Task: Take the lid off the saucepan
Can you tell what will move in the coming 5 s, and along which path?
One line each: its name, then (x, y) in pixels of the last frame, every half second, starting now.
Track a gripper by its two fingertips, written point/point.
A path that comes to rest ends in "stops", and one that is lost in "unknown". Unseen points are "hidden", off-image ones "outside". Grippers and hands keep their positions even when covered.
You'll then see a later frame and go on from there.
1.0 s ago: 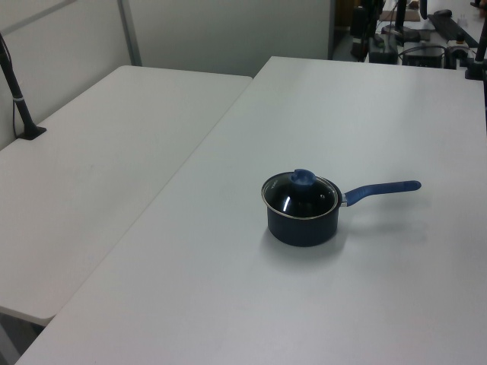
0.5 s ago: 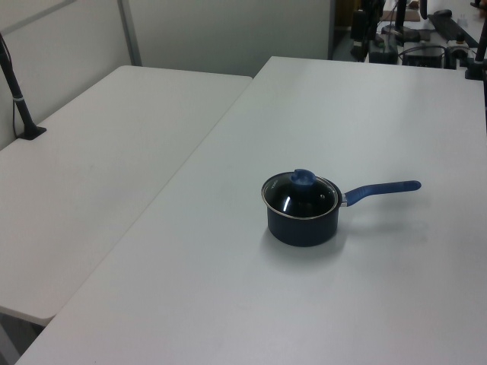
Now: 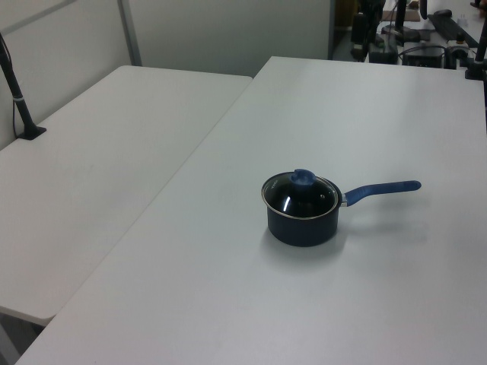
glass lid with blue knob: (300, 195) (300, 195) (300, 195) (300, 195) (298, 195) (301, 185) (333, 145) (371, 130) (375, 149) stops
gripper: (366, 44)/(354, 59) (344, 79)/(330, 97) (313, 140)/(290, 157) (302, 170)/(276, 186) (299, 180)/(277, 195) (296, 175)/(280, 187) (338, 122)/(332, 135) (369, 118)/(365, 130) (372, 138)/(369, 151) (370, 118)/(360, 136) (369, 60)/(352, 76)

